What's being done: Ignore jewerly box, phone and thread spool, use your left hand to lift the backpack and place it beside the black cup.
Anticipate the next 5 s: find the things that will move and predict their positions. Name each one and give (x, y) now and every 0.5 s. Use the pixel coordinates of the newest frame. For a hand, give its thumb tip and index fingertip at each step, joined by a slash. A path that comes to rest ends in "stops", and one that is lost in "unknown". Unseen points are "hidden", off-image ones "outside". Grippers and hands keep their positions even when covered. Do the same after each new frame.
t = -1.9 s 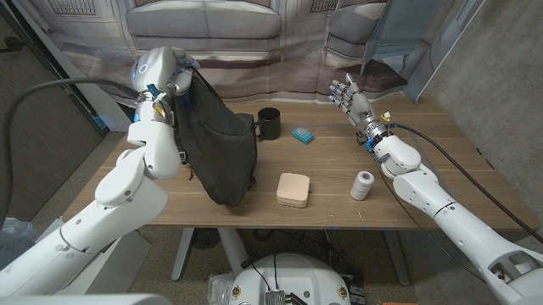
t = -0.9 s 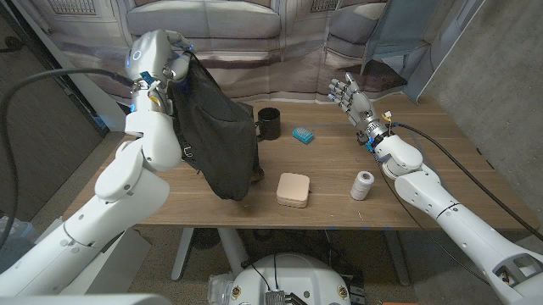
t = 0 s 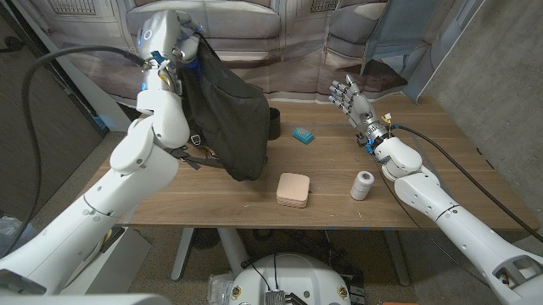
black backpack: (227, 115) (235, 104) (241, 97) (247, 89) (254, 82) (259, 78) (264, 76) (270, 78) (274, 81) (277, 86) (277, 94)
left robot hand: (197, 37)/(200, 30) (203, 28)/(206, 20) (210, 19)/(214, 11) (218, 9)/(222, 2) (227, 3)/(231, 0) (234, 0)/(237, 0) (239, 0)/(243, 0) (247, 0)/(251, 0) (255, 5)/(260, 2) (261, 14)/(268, 8) (266, 22)/(274, 17)
right robot hand: (348, 75)/(333, 82) (350, 74)/(335, 80) (353, 73)/(338, 80) (356, 72)/(341, 79) (358, 73)/(342, 79) (357, 74)/(342, 81) (357, 77)/(342, 84) (358, 80)/(343, 86) stops

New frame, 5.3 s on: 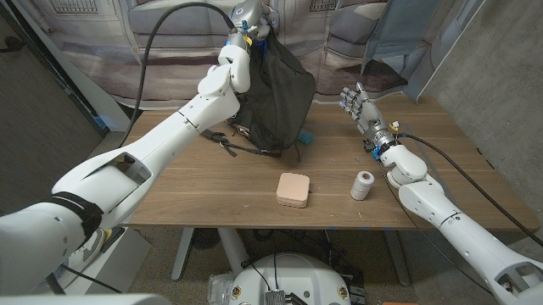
black backpack: (275, 99) (272, 104) (269, 109) (267, 114) (267, 118) (266, 122) (265, 125) (264, 127) stops
left robot hand: (269, 27)/(277, 22) (273, 36)/(280, 31) (277, 45)/(283, 40) (280, 53)/(286, 48) (283, 61)/(289, 57) (284, 68)/(289, 64) (285, 76)/(290, 71) (287, 83)/(291, 79) (288, 90)/(293, 86) (288, 95)/(294, 91) (288, 97)/(294, 93)

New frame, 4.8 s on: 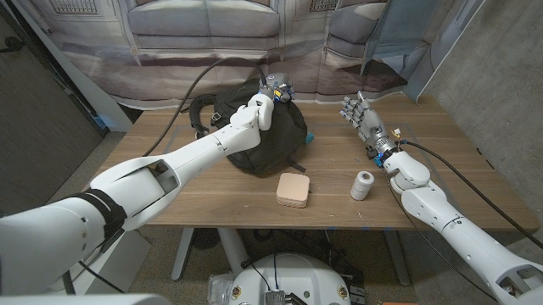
left robot hand: (288, 97)/(294, 93) (288, 97)/(294, 92) (288, 97)/(294, 92) (290, 97)/(294, 90) (291, 97)/(295, 88) (293, 97)/(296, 85) (297, 94)/(295, 80) (296, 90)/(295, 76) (294, 86)/(295, 72) (296, 81)/(295, 66) (297, 76)/(295, 60)

